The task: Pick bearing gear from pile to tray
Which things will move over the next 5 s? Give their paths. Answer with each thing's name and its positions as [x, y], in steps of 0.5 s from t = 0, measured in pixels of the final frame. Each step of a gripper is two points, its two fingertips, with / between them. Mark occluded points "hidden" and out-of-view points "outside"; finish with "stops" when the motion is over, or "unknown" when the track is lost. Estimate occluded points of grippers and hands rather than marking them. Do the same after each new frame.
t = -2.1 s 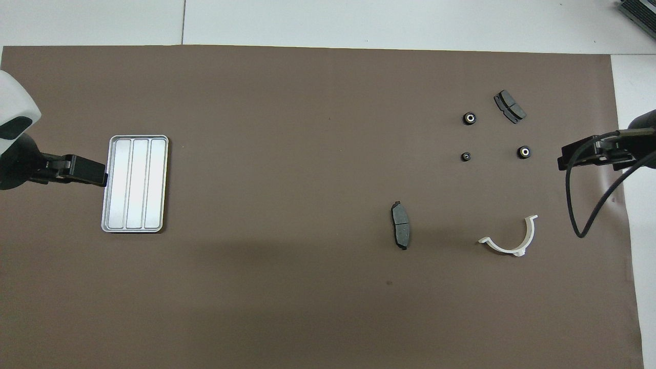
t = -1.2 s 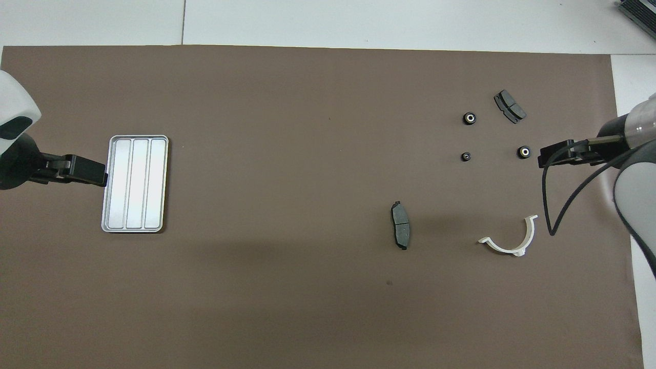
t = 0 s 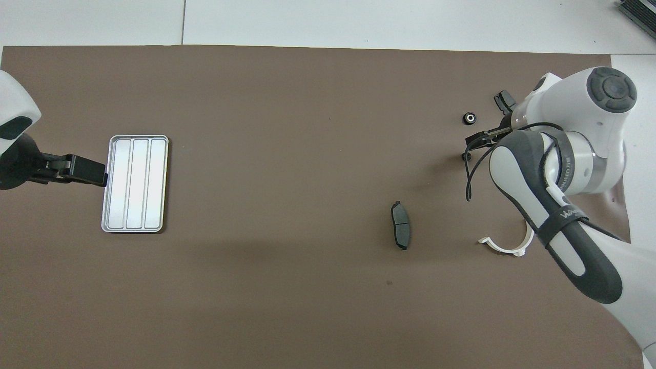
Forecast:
small black bearing gear: [465, 157] hidden hidden hidden hidden hidden hidden [302, 149] hidden hidden hidden
robot's left gripper: [100, 179]/[44, 177] [100, 179]/[44, 177] [100, 179]/[44, 177] [100, 179]/[44, 177] [100, 179]/[44, 177] [100, 179]/[44, 177] [92, 164]/[36, 164] [115, 150]/[66, 150] [139, 156]/[94, 155] [148, 160]/[104, 164] [227, 158]/[189, 170]
robot's right gripper: [506, 138]/[471, 145] [484, 146]/[455, 152] [479, 156]/[457, 162] [475, 159]/[461, 163] [471, 159]/[465, 161] [467, 138]/[460, 140] [377, 133]/[369, 136] [303, 148]/[296, 151] [268, 186]/[259, 189] [270, 190]/[238, 200] [338, 139]/[306, 146]

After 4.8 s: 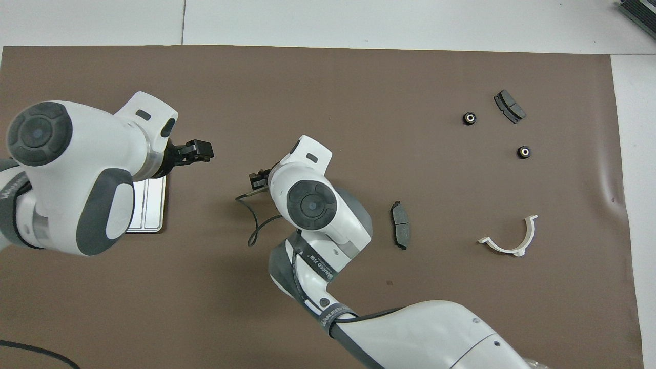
small black bearing gear: hidden [261, 187] hidden hidden hidden hidden hidden hidden [137, 165] stops
robot's left gripper: [203, 155]/[162, 166] [261, 166]/[228, 179] [264, 174]/[248, 182] [266, 181]/[252, 188] [266, 182]/[254, 188] [260, 179]/[252, 183] [180, 157]/[170, 160] [115, 153]/[105, 155] [137, 161]/[126, 162] [140, 151]/[101, 153] [133, 142]/[88, 144]
robot's right gripper: [296, 165]/[264, 173] [392, 114]/[362, 122] [452, 96]/[424, 108] [494, 102]/[467, 112] [479, 108]/[454, 116] [481, 113]/[457, 121] [473, 117]/[457, 120] [472, 118]/[459, 121] [420, 113]/[407, 117] [334, 132]/[321, 136] [284, 164]/[271, 168]

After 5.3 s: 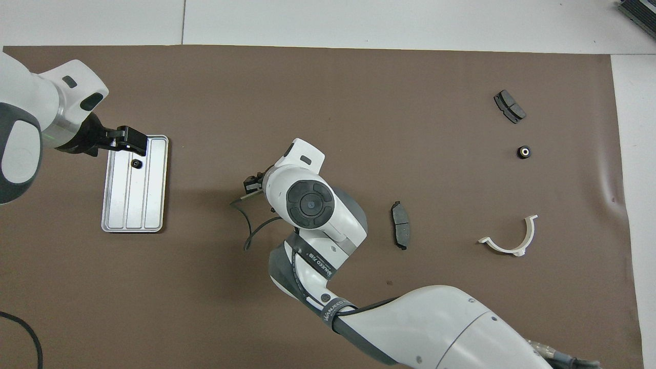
black bearing gear with silver hub: hidden [276, 176] [276, 176] hidden hidden hidden hidden hidden [138, 190] [145, 202] [146, 199]
black bearing gear with silver hub: [524, 153] [524, 153] [524, 153] hidden hidden [524, 153] [524, 153] [523, 152] [522, 151] [510, 142] [450, 128]
robot's left gripper: [140, 149]/[94, 150] [196, 149]/[154, 157] [269, 164]/[234, 178] [288, 169]/[261, 183] [285, 172]/[266, 182] [281, 172]/[269, 178] [263, 158]/[251, 164] [165, 153]/[150, 157] [140, 193]/[126, 196] [146, 201]/[132, 203] [149, 195]/[126, 198]
robot's right gripper: [280, 170]/[262, 175] [323, 135]/[300, 140] [420, 115]/[398, 118] [480, 124]/[460, 129] [532, 132]/[511, 140] [538, 153]/[518, 159] [536, 156]/[520, 161] [534, 153]/[520, 157] [532, 151]/[520, 155] [529, 145]/[517, 149] [467, 124]/[455, 128]

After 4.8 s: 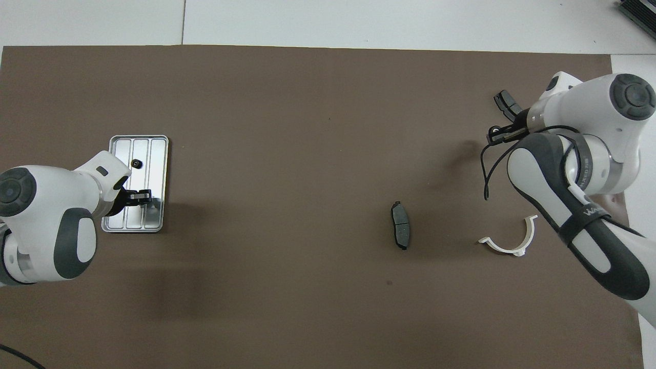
black bearing gear with silver hub: [495, 132] [394, 122] [301, 150] [278, 142] hidden [283, 144] [283, 144] hidden hidden hidden [125, 160]
robot's left gripper: [146, 197]/[131, 199] [148, 184]/[110, 188] [136, 166]/[92, 169] [155, 161]/[111, 165] [169, 146]/[127, 151] [233, 133]/[197, 146] [286, 135]/[255, 149] [292, 139]/[271, 149] [286, 139]/[274, 144] [248, 120]/[235, 126] [154, 141]/[139, 145]
robot's right gripper: [504, 135]/[492, 139] [401, 124]/[389, 128] [311, 153]/[298, 158] [287, 143]/[274, 148] [290, 136]/[263, 147] [336, 114]/[303, 120] [462, 96]/[424, 100] [603, 117]/[555, 119] [648, 172]/[605, 168] outside/[631, 162] outside/[634, 174]

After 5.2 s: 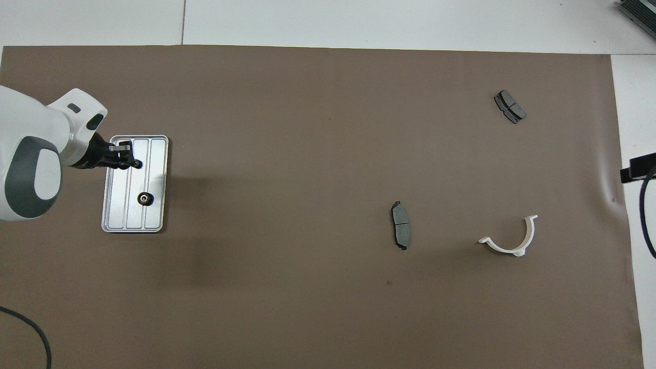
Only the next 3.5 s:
black bearing gear with silver hub: [125, 160] [118, 184] [121, 201] stops
robot's left gripper: [130, 159]/[115, 161] [121, 191]/[107, 191] [129, 194]/[98, 194] [152, 187]/[113, 184] [165, 186]/[122, 183] [131, 175]/[80, 173] [83, 163]/[23, 164] [92, 160]/[34, 159]
robot's right gripper: outside/[628, 176] [624, 185]/[566, 185] [631, 181]/[573, 181] [644, 165]/[585, 163] [640, 165]/[582, 163] [635, 166]/[578, 165] [604, 150]/[551, 151] [602, 155]/[549, 154]

